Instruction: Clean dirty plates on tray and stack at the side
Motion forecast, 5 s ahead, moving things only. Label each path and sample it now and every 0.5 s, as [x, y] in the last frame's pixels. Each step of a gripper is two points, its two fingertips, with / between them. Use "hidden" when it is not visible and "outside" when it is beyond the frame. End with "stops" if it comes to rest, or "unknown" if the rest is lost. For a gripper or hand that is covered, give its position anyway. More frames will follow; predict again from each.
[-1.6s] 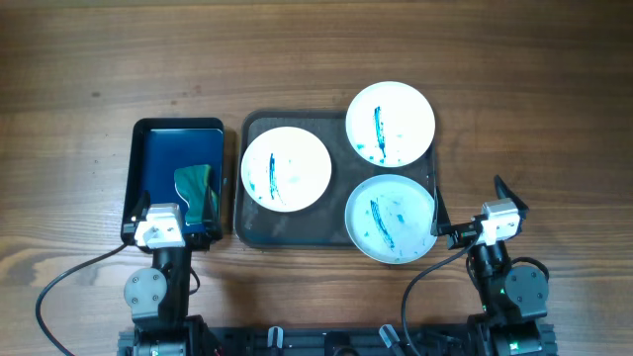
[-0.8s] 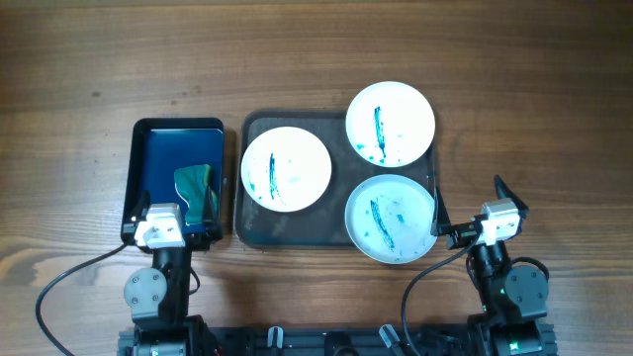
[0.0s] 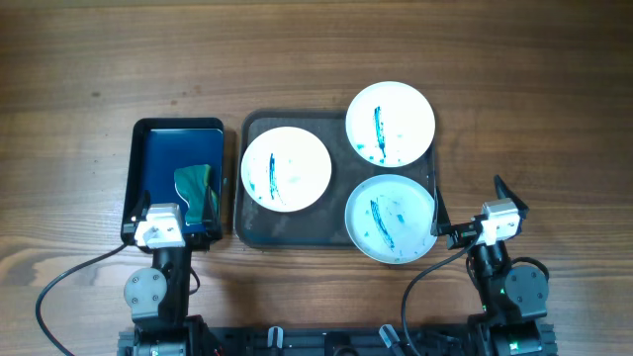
green sponge: [196, 194] [196, 194] [196, 194] [196, 194] [196, 194] [196, 194] [197, 194] [198, 195] [199, 198] [214, 182] [254, 157]
robot's left gripper: [149, 191]/[204, 189] [149, 191]/[204, 189] [165, 187]/[219, 192] [154, 122]/[209, 122] [177, 113]/[223, 107] [144, 142]/[191, 118] [138, 166]/[183, 141] [159, 200]/[196, 178] [175, 207]/[206, 190] [193, 203]/[193, 203] [266, 165]/[266, 165]
robot's right gripper: [438, 187]/[493, 176] [438, 187]/[493, 176] [435, 189]/[489, 176] [405, 173]/[451, 150] [371, 123]/[401, 124] [328, 159]/[346, 158] [322, 164]/[329, 164] stops

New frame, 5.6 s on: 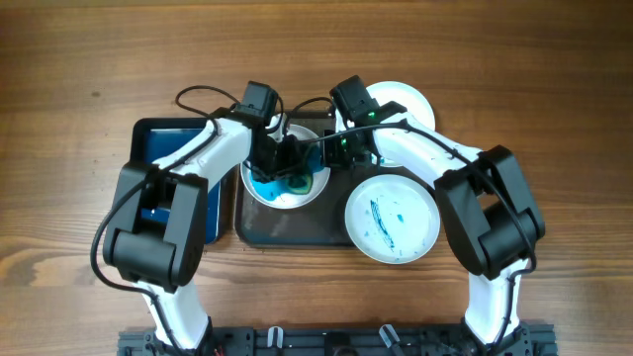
green sponge: [296, 176] [272, 178] [274, 177] [289, 158] [287, 154] [286, 150] [239, 135] stops
white plate: [286, 166] [279, 168] [280, 169] [281, 158] [281, 159] [281, 159] [286, 162] [308, 134] [336, 104] [300, 164] [295, 171]
robot's left gripper: [298, 175]/[298, 175] [306, 158]/[306, 158] [272, 178]/[272, 178] [276, 159]/[277, 159] [319, 172]/[319, 172] [275, 147]/[275, 147] [231, 128]/[231, 128] [235, 121]/[235, 121] stops
robot's right gripper: [326, 163]/[326, 163] [323, 164]/[323, 164] [320, 166]/[321, 166] [321, 162]/[321, 162] [323, 163]/[324, 163] [321, 161]/[321, 161] [330, 166]/[331, 166] [358, 135]/[358, 134] [371, 112]/[371, 112] [343, 162]/[344, 162] [320, 138]/[340, 128]

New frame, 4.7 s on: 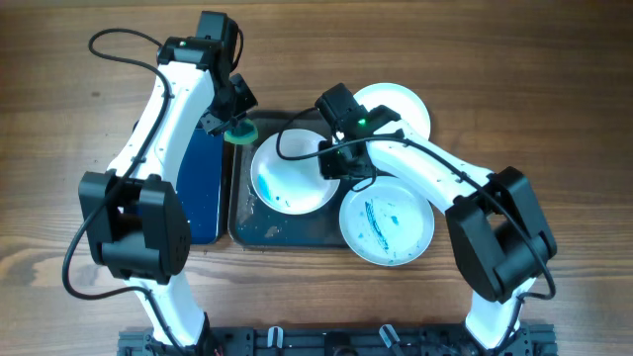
green sponge: [240, 131] [240, 131] [240, 131] [255, 153] [267, 171] [273, 173] [278, 175] [220, 97] [200, 121] [198, 127] [236, 126]
white plate: [295, 171] [296, 171] [295, 172] [289, 161] [285, 153] [285, 155] [286, 157] [282, 156] [311, 118] [307, 119] [392, 94]
robot's left gripper: [237, 121]/[237, 121] [237, 121]/[237, 121] [237, 121]/[237, 121] [259, 131]/[260, 130] [263, 158]/[263, 158] [271, 139]/[271, 139] [270, 180]/[270, 180] [218, 100]/[218, 99] [182, 114]/[182, 114] [185, 115]/[185, 115] [220, 115]/[220, 114]
robot's right gripper: [327, 171]/[341, 170] [319, 147]/[336, 137] [325, 151]/[330, 150] [326, 157]/[326, 158] [324, 155]/[325, 155] [324, 154]/[324, 154] [323, 154]/[324, 154] [323, 154]/[323, 154] [350, 109]/[350, 109] [339, 106]/[340, 106] [403, 103]/[404, 103]

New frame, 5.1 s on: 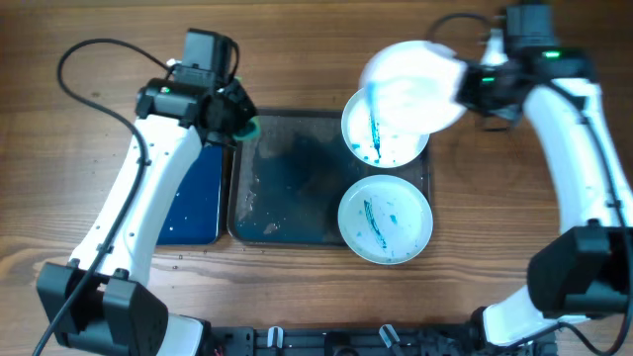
green sponge: [245, 126] [259, 122] [266, 126] [269, 130] [265, 127] [265, 126] [265, 135] [272, 167] [288, 164] [302, 163] [306, 165]
white plate: [413, 87] [471, 141] [484, 151] stops
white plate: [386, 125] [386, 125] [386, 125] [382, 124] [351, 128] [292, 162] [289, 162] [291, 161] [286, 157] stops
robot's left gripper: [235, 115]/[236, 115] [253, 110]/[253, 110] [271, 118]/[271, 117] [263, 124]/[263, 124] [260, 119]/[260, 119] [260, 117]/[260, 117] [260, 122]/[260, 122] [271, 171]/[271, 171] [314, 162]/[314, 162] [289, 171]/[289, 171] [258, 158]/[258, 158]
robot's right gripper: [466, 98]/[466, 98] [516, 175]/[526, 184] [411, 97]/[431, 97] [424, 123]/[434, 121] [374, 126]/[375, 126] [330, 159]/[342, 160] [331, 166]/[331, 166] [330, 165]/[331, 165] [331, 160]/[331, 160] [322, 168]/[322, 168] [322, 165]/[322, 165]

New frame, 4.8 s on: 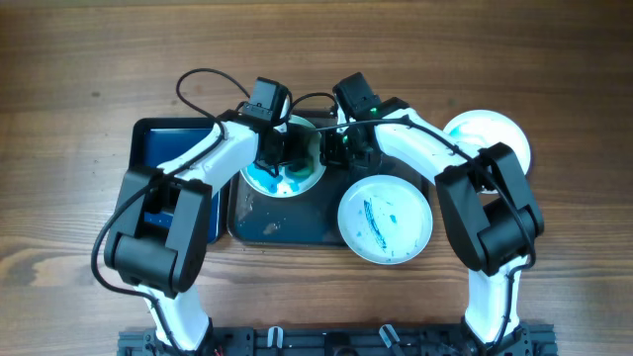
green sponge: [303, 159] [312, 174] [260, 185] [303, 158] [254, 151] [248, 137] [245, 132] stops
white plate: [284, 156] [279, 164] [281, 163] [282, 160] [281, 162] [318, 118] [335, 99] [393, 98] [464, 113] [484, 149] [485, 149]
robot's left gripper: [296, 157]/[296, 157] [306, 175]/[306, 175] [252, 187]/[252, 187] [302, 155]/[302, 155] [248, 143]/[248, 143] [241, 122]/[241, 122] [243, 121]/[243, 121] [243, 121]/[243, 121] [242, 123]/[243, 123] [243, 119]/[243, 119] [249, 119]/[249, 119]
robot's right gripper: [324, 164]/[325, 164] [323, 166]/[324, 166] [321, 167]/[321, 167] [324, 166]/[324, 166] [323, 166]/[324, 166] [369, 125]/[369, 125] [385, 99]/[385, 99] [368, 136]/[369, 136] [526, 169]/[527, 170] [432, 175]/[452, 181] [423, 218]/[432, 220]

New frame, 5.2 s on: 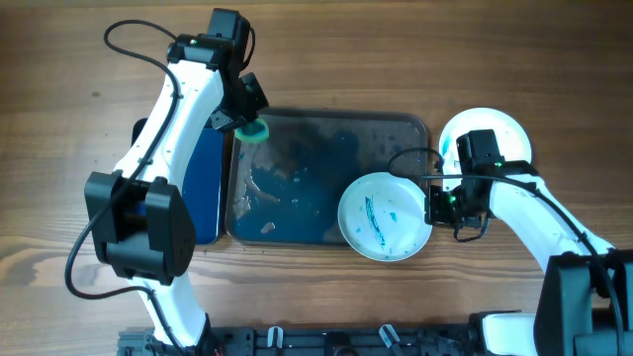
green sponge: [251, 129] [251, 129] [263, 132] [272, 134] [277, 144] [285, 159] [281, 157] [285, 163] [291, 169] [310, 164] [314, 167]
pale blue plate: [385, 217] [333, 177] [309, 159] [294, 150] [287, 145] [289, 147] [288, 154] [285, 153] [285, 151] [288, 151] [289, 155]
robot's left gripper: [249, 119]/[249, 119] [249, 119]/[249, 119] [257, 121]/[257, 121] [270, 124]/[270, 124] [270, 123]/[270, 123] [280, 157]/[281, 157] [277, 147]/[277, 147] [308, 170]/[308, 170] [296, 177]/[296, 177] [253, 165]/[254, 165] [315, 166]/[315, 166]
robot's right gripper: [428, 219]/[429, 219] [377, 180]/[377, 180] [341, 159]/[350, 161] [325, 130]/[333, 131] [324, 137]/[325, 137] [329, 159]/[330, 159] [328, 159]/[329, 159] [327, 158]/[327, 159] [326, 159]/[326, 159] [321, 159]/[322, 159] [328, 156]/[328, 156]

